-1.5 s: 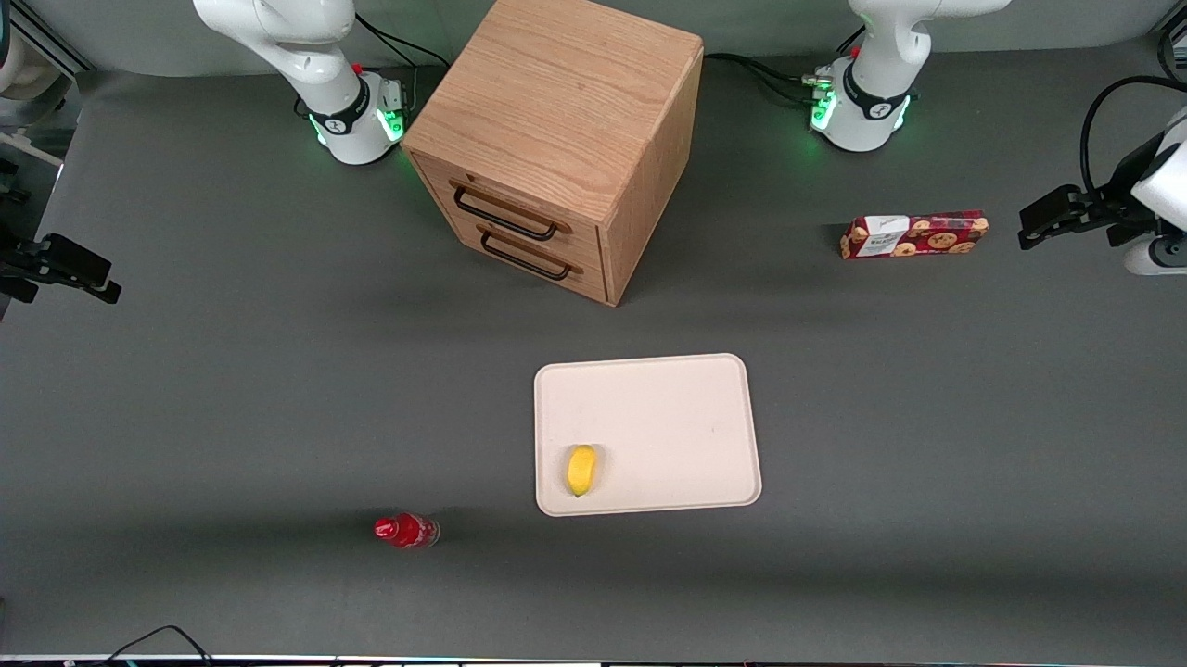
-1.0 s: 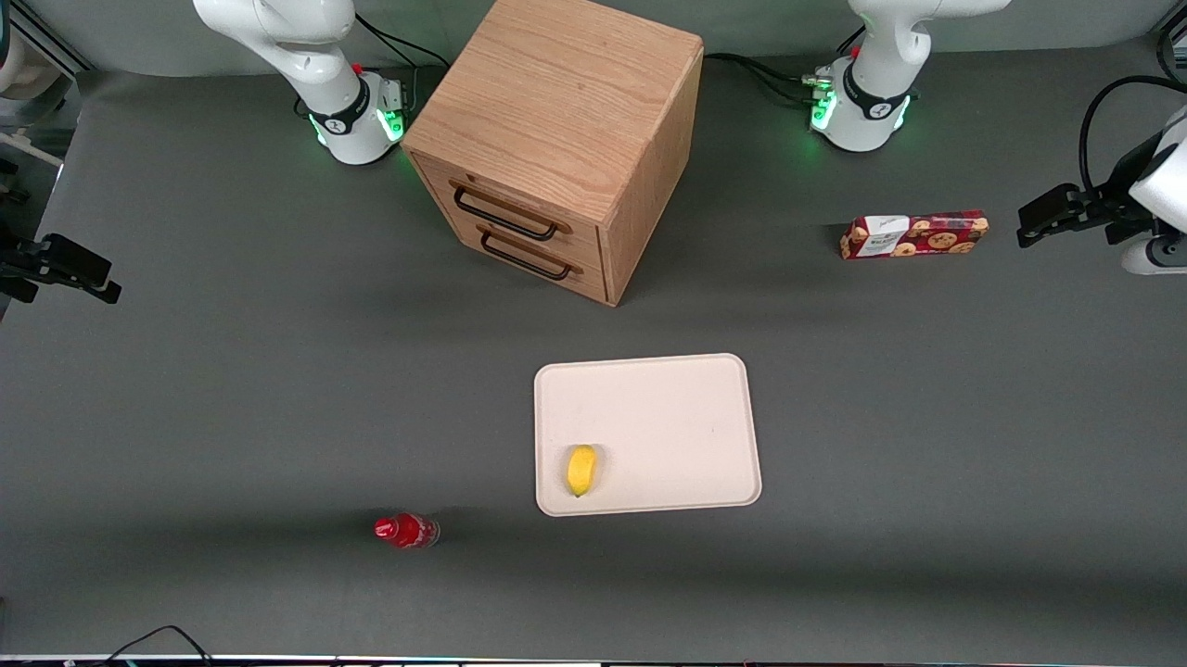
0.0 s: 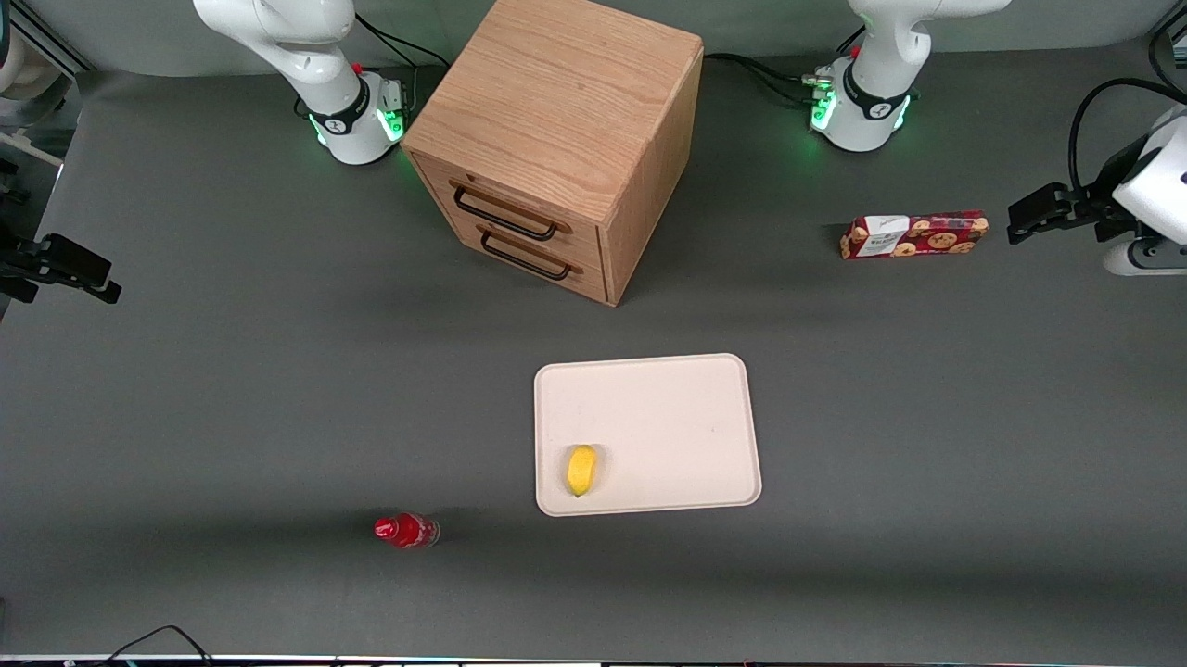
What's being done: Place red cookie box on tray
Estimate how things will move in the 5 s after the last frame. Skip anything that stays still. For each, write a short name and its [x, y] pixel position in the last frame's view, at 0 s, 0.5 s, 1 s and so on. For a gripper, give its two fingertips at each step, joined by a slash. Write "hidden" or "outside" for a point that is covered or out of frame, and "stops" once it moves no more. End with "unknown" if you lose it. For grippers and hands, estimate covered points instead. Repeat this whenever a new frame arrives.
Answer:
right gripper: [1009, 235]/[1016, 237] [1007, 214]/[1016, 218] [1006, 193]/[1015, 199] [993, 186]/[1003, 200] [970, 191]/[984, 216] [949, 199]/[963, 231] [932, 209]/[944, 242] [922, 214]/[933, 247] [917, 215]/[928, 248] stops

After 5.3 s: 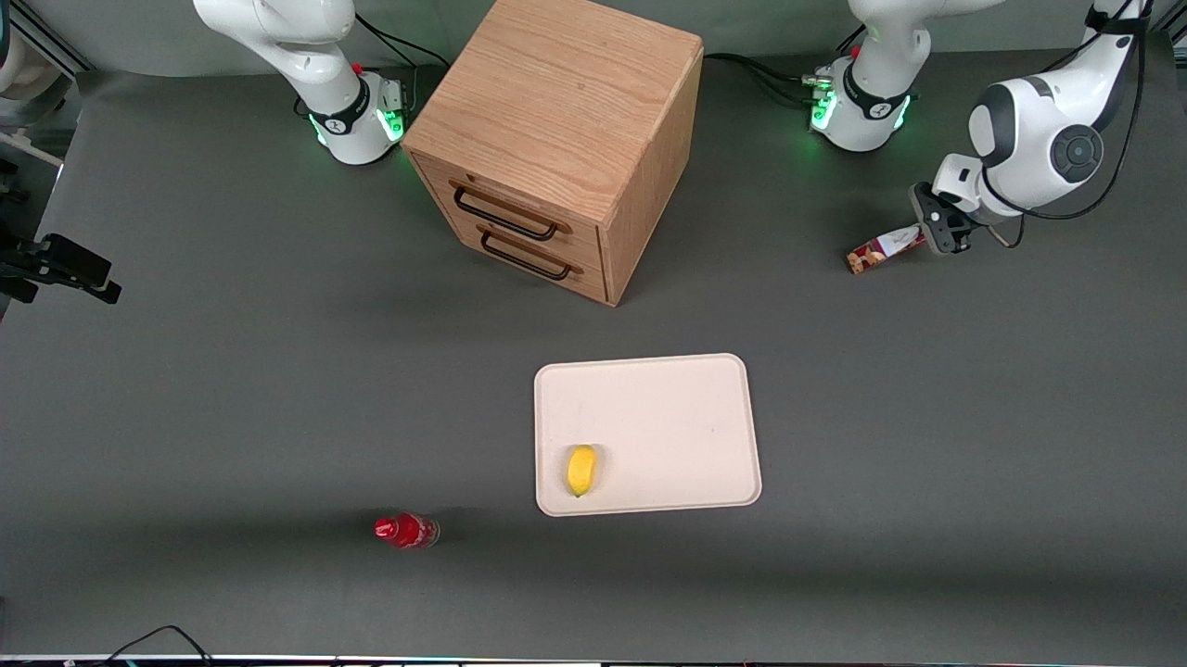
red cookie box: [914, 237] [937, 261] [1017, 241] [963, 252] [906, 263] [803, 331] [742, 385] [732, 405] [727, 408] stops
right gripper: [916, 224]/[924, 243] [938, 248]/[948, 267] [1028, 224]/[1039, 247] [963, 241]/[980, 255] [895, 257]/[919, 263] [793, 330]/[818, 329] [732, 385]/[755, 383] [720, 405]/[745, 404] [712, 408]/[743, 406] [705, 411]/[742, 409] [696, 399]/[740, 395]

